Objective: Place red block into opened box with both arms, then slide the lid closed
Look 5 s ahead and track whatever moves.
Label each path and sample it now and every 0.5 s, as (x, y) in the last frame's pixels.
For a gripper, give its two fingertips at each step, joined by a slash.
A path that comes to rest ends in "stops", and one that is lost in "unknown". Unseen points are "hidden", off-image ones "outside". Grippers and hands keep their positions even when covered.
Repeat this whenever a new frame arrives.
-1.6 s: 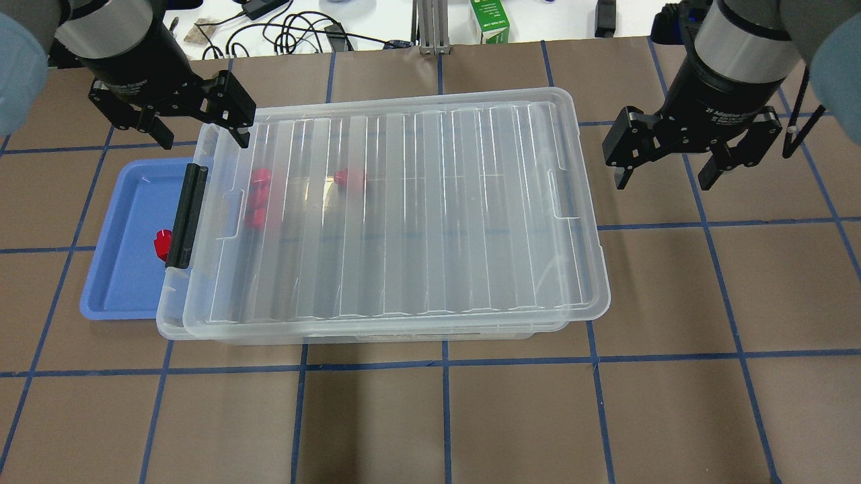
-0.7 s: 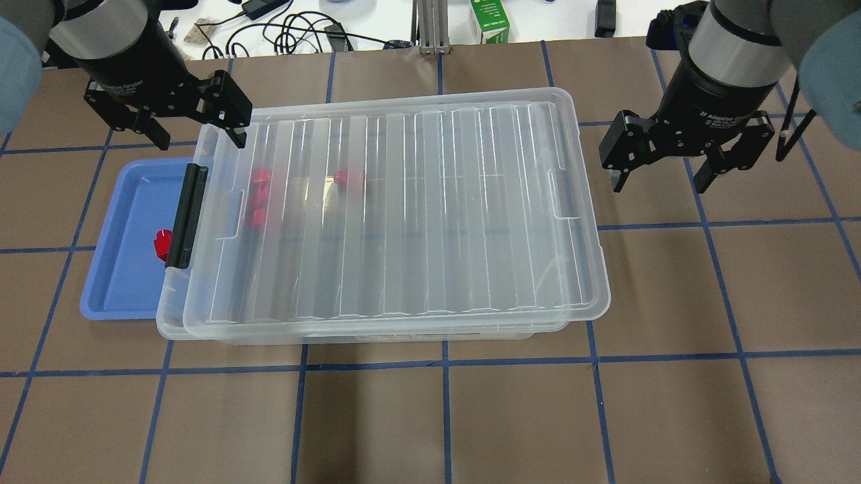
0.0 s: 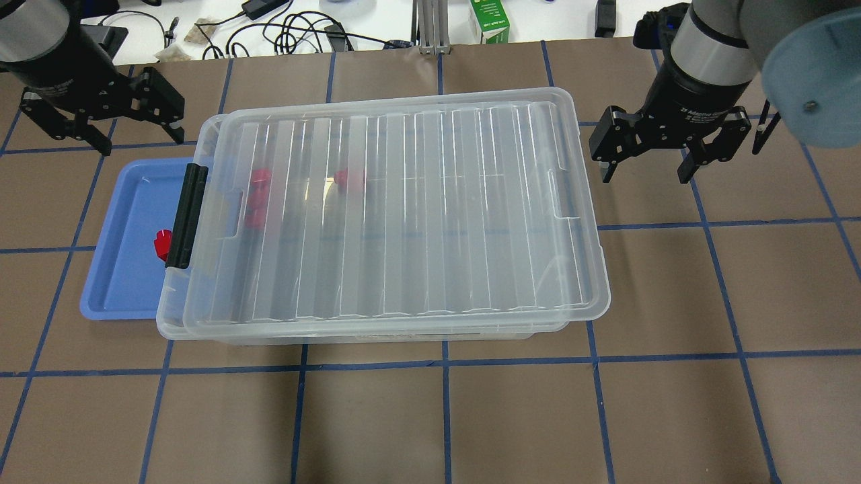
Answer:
red block: (164, 245) (164, 245) (164, 245) (164, 245) (164, 245) (164, 245) (164, 245) (162, 245) (149, 231) (120, 200) (127, 160)
clear plastic lid: (397, 212) (397, 212) (397, 212) (397, 212) (397, 212) (397, 212) (401, 212) (410, 212) (436, 212) (466, 210) (493, 209)
robot's left gripper: (112, 149)/(179, 138) (73, 169)/(130, 151) (92, 215)/(138, 191) (121, 239)/(163, 216) (132, 248)/(173, 224) (138, 253)/(178, 230) (143, 257)/(182, 233) (157, 256)/(183, 239) (154, 241)/(169, 232) (117, 208)/(134, 198) (116, 162)/(137, 155)
robot's right gripper: (607, 177)/(678, 178) (585, 176)/(650, 176) (567, 178)/(628, 176) (563, 192)/(620, 190) (564, 193)/(622, 191) (565, 191)/(622, 188) (573, 189)/(630, 185) (588, 185)/(644, 181) (615, 178)/(672, 174) (642, 173)/(699, 170) (669, 171)/(725, 167)

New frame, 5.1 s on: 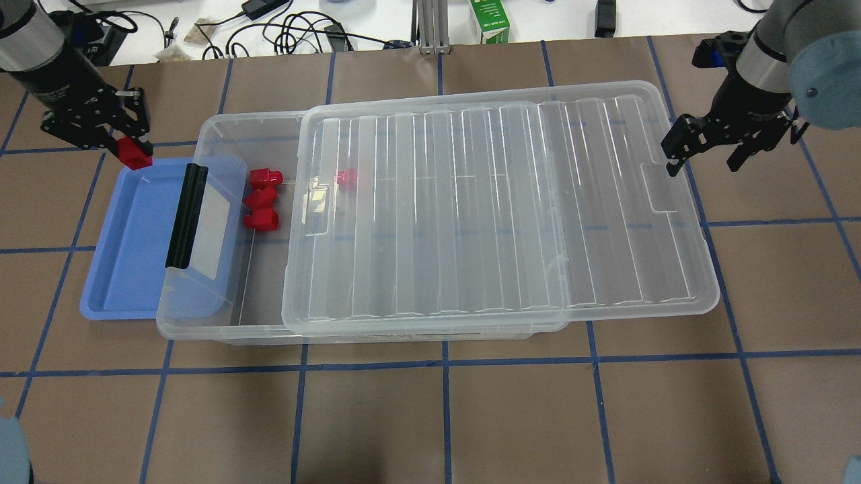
red block: (132, 153) (202, 178) (236, 206) (251, 227) (261, 243) (268, 251) (276, 258) stops
clear plastic lid: (498, 208) (508, 208) (511, 208) (521, 208) stops
robot's left gripper: (127, 158)/(148, 152) (198, 180)/(219, 177) (233, 207)/(253, 206) (246, 233)/(265, 232) (259, 246)/(277, 245) (265, 254)/(282, 253) (267, 257)/(285, 256) (256, 248)/(290, 246) (215, 196)/(269, 193) (168, 168)/(234, 165) (168, 166)/(236, 164)
robot's right gripper: (672, 171)/(729, 167) (683, 173)/(739, 167) (685, 173)/(741, 165) (699, 175)/(756, 170) (703, 173)/(760, 168) (708, 168)/(767, 163) (727, 164)/(794, 159) (735, 172)/(809, 167) (729, 181)/(801, 176) (736, 178)/(801, 168) (749, 177)/(808, 168)

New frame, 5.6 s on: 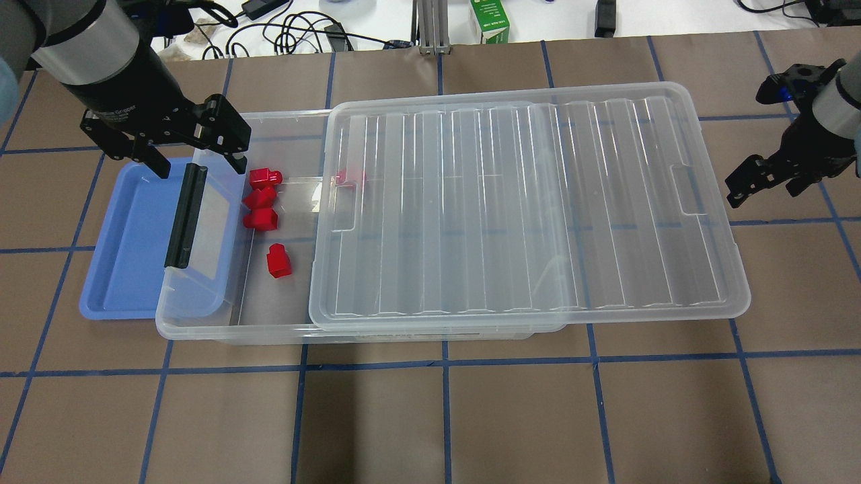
clear plastic lid: (527, 207) (519, 208) (499, 209) (469, 210) (442, 210) (426, 210) (414, 211) (403, 212) stops
robot's right gripper: (734, 200)/(790, 190) (720, 205)/(775, 197) (695, 201)/(750, 196) (661, 200)/(716, 197) (633, 200)/(689, 200) (615, 198)/(671, 200) (607, 198)/(663, 200) (597, 200)/(652, 201) (598, 194)/(655, 195) (616, 175)/(679, 176) (638, 188)/(711, 189)

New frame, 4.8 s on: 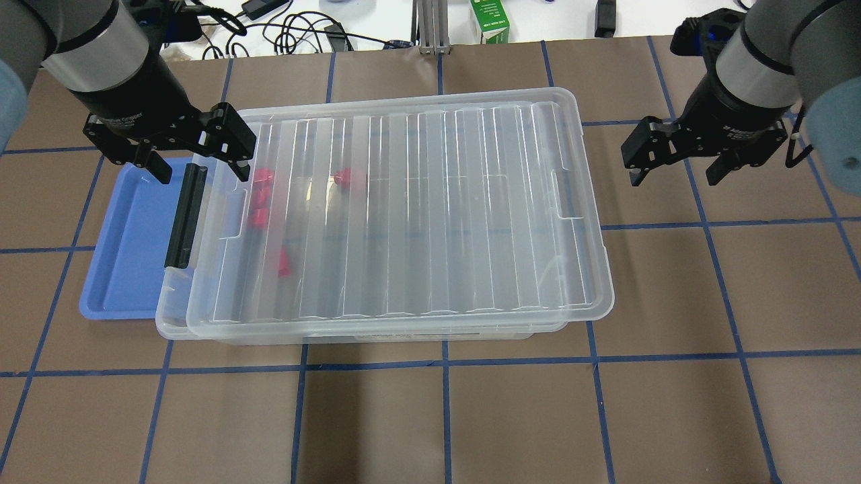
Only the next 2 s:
robot's right gripper: (635, 179)/(705, 179) (616, 202)/(691, 206) (601, 220)/(676, 223) stops

